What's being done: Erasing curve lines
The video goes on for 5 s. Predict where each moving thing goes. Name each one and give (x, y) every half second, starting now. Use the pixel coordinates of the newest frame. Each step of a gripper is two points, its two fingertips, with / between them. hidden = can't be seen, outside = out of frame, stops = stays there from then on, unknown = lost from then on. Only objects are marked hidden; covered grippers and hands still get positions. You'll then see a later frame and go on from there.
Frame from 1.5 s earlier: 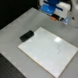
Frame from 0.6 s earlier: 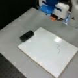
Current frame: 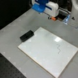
gripper: (40, 14)/(49, 19) (36, 16)/(43, 21) (31, 17)/(38, 22) (28, 19)/(34, 24) (25, 21)/(31, 27) (22, 24)/(28, 29) (22, 26)/(28, 31) (21, 28)/(29, 32) (22, 30)/(29, 34) (23, 31)/(30, 35) (23, 32)/(29, 36)

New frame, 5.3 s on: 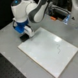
black whiteboard eraser: (27, 36) (27, 36) (27, 36) (27, 36) (27, 36) (27, 35) (27, 33) (27, 31) (34, 29) (42, 29) (48, 31)
gripper: (24, 32)/(30, 36) (25, 33)/(31, 38) (25, 33)/(30, 38) (24, 34)/(30, 38) (25, 34)/(30, 39) (26, 35)/(29, 38) (25, 34)/(28, 37) (26, 30)/(29, 33) (31, 25)/(34, 28) (41, 27)/(44, 31) (50, 29)/(52, 33)

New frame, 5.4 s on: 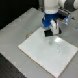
black whiteboard eraser: (53, 32) (53, 34) (55, 36) (56, 38) (57, 39) (57, 40) (57, 40) (57, 41) (57, 43) (57, 45) (58, 47)
gripper: (52, 30)/(53, 34) (52, 32)/(53, 36) (54, 34)/(56, 38) (56, 37)/(57, 41) (56, 38)/(58, 42) (57, 38)/(58, 41) (56, 38)/(58, 42) (56, 39)/(57, 43) (56, 41)/(57, 44) (56, 43)/(58, 46) (57, 45)/(59, 49)

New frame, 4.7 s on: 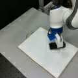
black whiteboard eraser: (57, 45) (58, 48) (59, 50) (59, 54) (60, 56) (61, 53) (62, 43) (59, 36) (54, 33) (46, 32) (38, 31)
gripper: (57, 44)/(58, 47) (57, 46)/(59, 50) (58, 48)/(59, 52) (58, 51)/(60, 55) (59, 54)/(61, 58) (60, 51)/(62, 55) (62, 38)/(64, 42) (59, 35)/(60, 38) (53, 30)/(55, 34) (46, 30)/(49, 33) (37, 29)/(40, 33)

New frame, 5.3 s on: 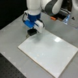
black whiteboard eraser: (34, 31) (31, 31) (28, 31) (27, 32) (27, 33) (26, 33) (26, 34) (26, 35) (26, 35) stops
gripper: (34, 29)/(37, 32) (30, 29)/(34, 32) (27, 30)/(31, 32) (25, 31)/(29, 33) (26, 31)/(30, 34) (25, 31)/(29, 34) (24, 32)/(28, 34) (24, 33)/(28, 36) (25, 34)/(28, 36) (25, 34)/(29, 37) (24, 34)/(30, 38)

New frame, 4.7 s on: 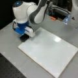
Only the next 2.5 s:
gripper: (24, 34)/(29, 37) (24, 33)/(30, 37) (24, 30)/(30, 34) (27, 27)/(33, 31) (34, 29)/(40, 34) (38, 28)/(45, 34)

